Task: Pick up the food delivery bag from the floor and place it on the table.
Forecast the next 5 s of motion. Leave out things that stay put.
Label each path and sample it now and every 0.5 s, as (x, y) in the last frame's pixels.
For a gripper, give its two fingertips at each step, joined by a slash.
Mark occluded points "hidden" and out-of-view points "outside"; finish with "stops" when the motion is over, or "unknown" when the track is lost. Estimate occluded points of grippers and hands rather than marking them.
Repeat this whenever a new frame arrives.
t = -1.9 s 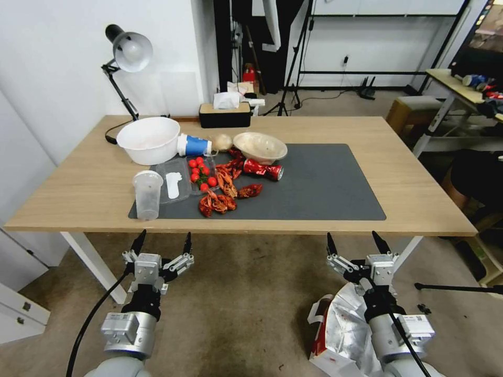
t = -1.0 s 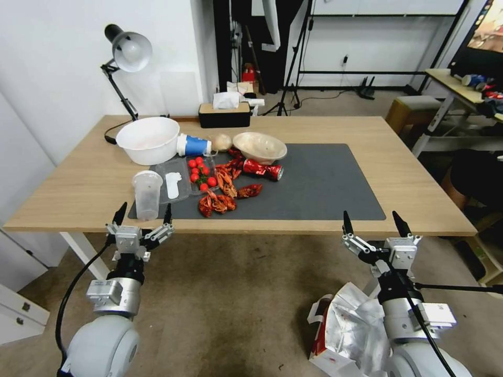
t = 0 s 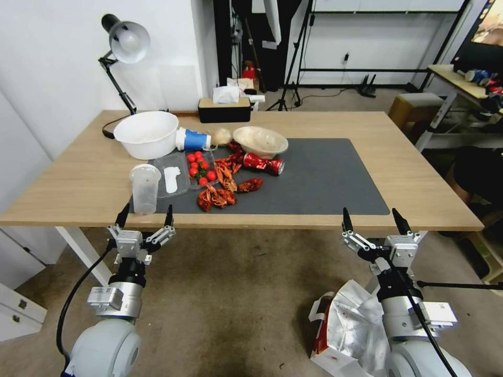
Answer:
red and white delivery bag: (359, 338) (360, 336) (362, 334) (364, 332) (366, 331) (367, 329) (369, 327) (372, 325) (374, 323) (376, 322) (378, 321)

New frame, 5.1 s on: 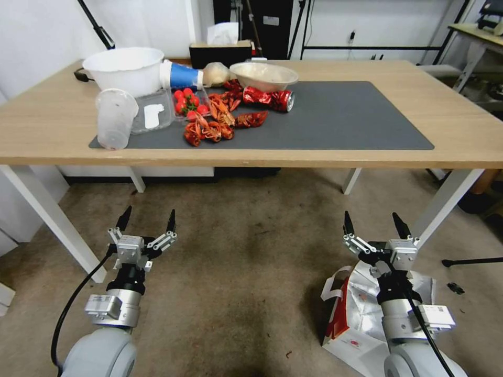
red and white delivery bag: (379, 320) (381, 319) (384, 317) (388, 314) (391, 311) (394, 309) (396, 307) stops
robot's right gripper: (394, 214)/(347, 213) (392, 215)/(346, 213) (391, 216)/(346, 214) (392, 216)/(346, 214) (392, 217)/(347, 215) (392, 216)/(347, 214) (392, 217)/(346, 216) (398, 215)/(352, 213) (463, 226)/(408, 221) outside/(445, 241) outside/(458, 260)

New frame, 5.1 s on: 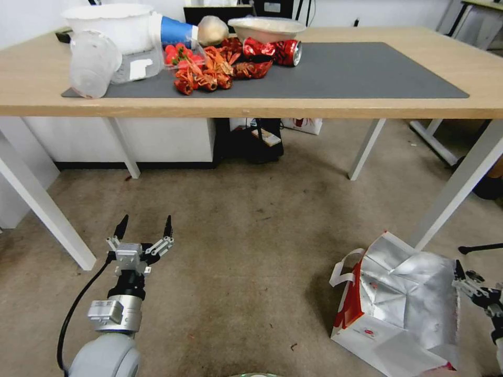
red and white delivery bag: (398, 306) (398, 306) (398, 307) (399, 307) (399, 306) (399, 306) (396, 305) (392, 304) (385, 299) (375, 292) (363, 286)
robot's right gripper: outside/(459, 262) (500, 272)/(452, 263) (487, 271)/(447, 263) (463, 271)/(444, 267) (455, 271)/(454, 271) (454, 269)/(454, 269) (441, 256)/(441, 256) (427, 232)/(427, 232) (408, 217)/(408, 217) (397, 201)/(397, 201) (379, 188)/(379, 188)

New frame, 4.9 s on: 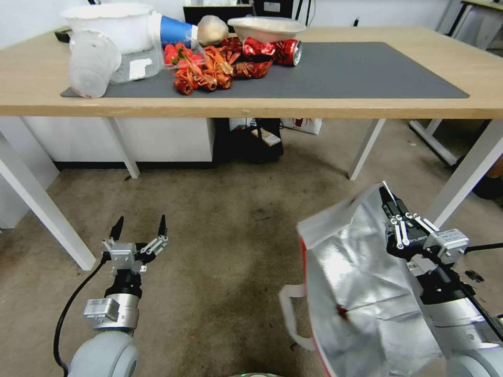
red and white delivery bag: (368, 287) (351, 282) (336, 278) (328, 282) (323, 288) (325, 290) (324, 295) (324, 298) (325, 301) stops
robot's right gripper: (384, 190)/(383, 190) (361, 184)/(361, 184) (354, 176)/(354, 176) (345, 180)/(345, 180) (349, 185)/(349, 185) (350, 185)/(350, 185) (353, 187)/(353, 187) (353, 189)/(353, 190) (351, 194)/(351, 194) stops

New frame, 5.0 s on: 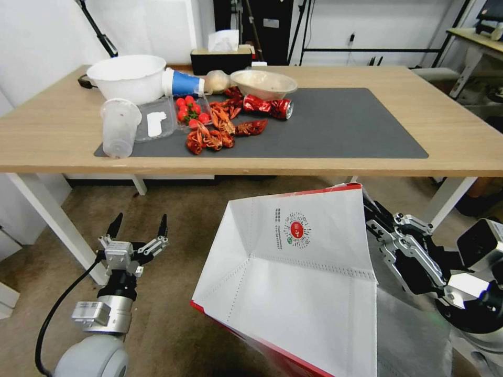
red and white delivery bag: (325, 304) (325, 306) (326, 306) (324, 306) (324, 305) (323, 305) (323, 305) (323, 304) (323, 303) (323, 303) (328, 287)
robot's right gripper: (352, 197)/(352, 197) (353, 199)/(353, 199) (353, 200)/(353, 201) (351, 200)/(351, 200) (351, 200)/(351, 200) (351, 199)/(351, 200) (349, 200)/(349, 200) (349, 200)/(349, 200) (350, 199)/(350, 199) (350, 198)/(350, 198) (356, 187)/(356, 187)

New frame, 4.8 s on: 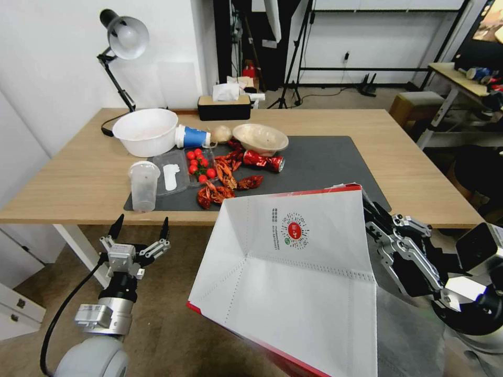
red and white delivery bag: (323, 303) (336, 264) (350, 224) (362, 181) (380, 145) (374, 134) (368, 122) (356, 122) (350, 121) (345, 121) (336, 124)
robot's left gripper: (125, 214)/(168, 217) (123, 215)/(166, 217) (124, 215)/(168, 217) (127, 216)/(171, 219) (131, 218)/(174, 221) (134, 220)/(177, 223) stops
robot's right gripper: (351, 197)/(351, 198) (368, 161)/(368, 161) (412, 100)/(412, 100) (447, 26)/(447, 26) outside (486, 5)/(486, 5) (444, 14)/(444, 14) (418, 41)/(418, 41) (418, 57)/(418, 57) (429, 59)/(422, 43) (441, 63)/(425, 33)

